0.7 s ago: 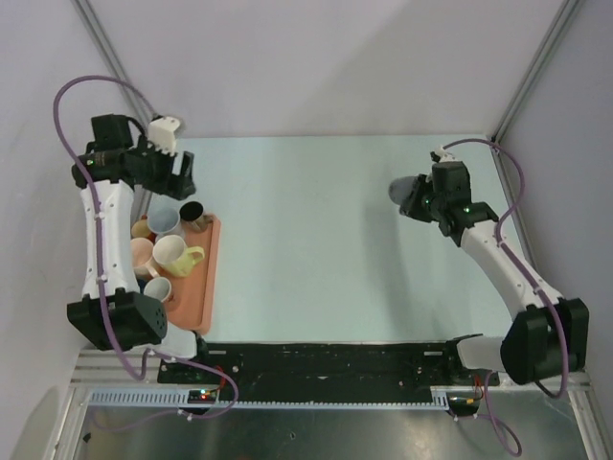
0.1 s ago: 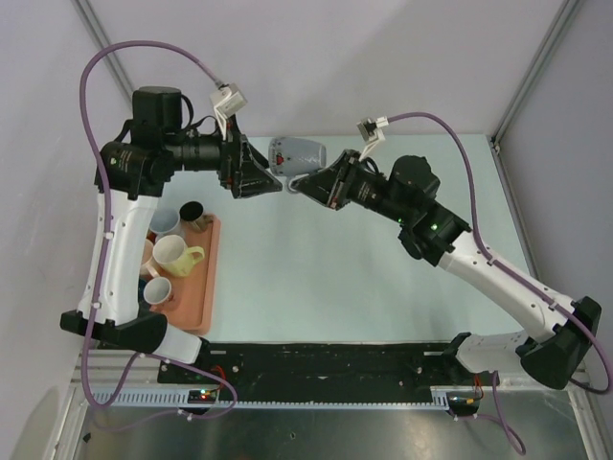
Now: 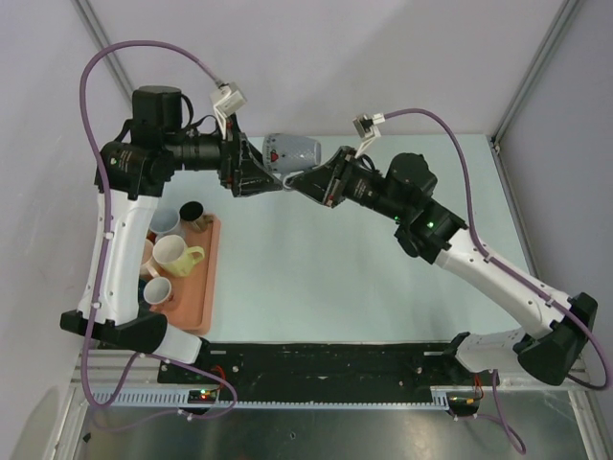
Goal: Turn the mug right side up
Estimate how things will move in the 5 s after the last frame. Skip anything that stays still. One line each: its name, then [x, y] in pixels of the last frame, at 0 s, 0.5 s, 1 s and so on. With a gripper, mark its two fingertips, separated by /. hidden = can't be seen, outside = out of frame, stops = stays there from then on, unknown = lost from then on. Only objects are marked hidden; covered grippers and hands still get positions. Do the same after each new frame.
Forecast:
grey-blue mug: [291, 155] [290, 153] [284, 156] [261, 179] [236, 213] [214, 235] [201, 229] [195, 237] stops
robot's left gripper: [272, 166]/[282, 184] [259, 152]/[271, 167] [264, 156]/[274, 172] [277, 162]/[277, 162] [236, 223]/[237, 224] [215, 246]/[215, 247] [209, 232]/[210, 233] [203, 245]/[204, 246] [203, 247]/[204, 247] [194, 243]/[206, 252] [184, 215]/[205, 230]
robot's right gripper: [288, 179]/[290, 179] [279, 175]/[281, 175] [284, 175]/[286, 175] [271, 175]/[272, 175] [292, 217]/[320, 219] [315, 225]/[346, 225] [322, 226]/[353, 227] [327, 221]/[358, 223] [329, 220]/[360, 222] [332, 220]/[363, 222] [337, 219]/[368, 221]

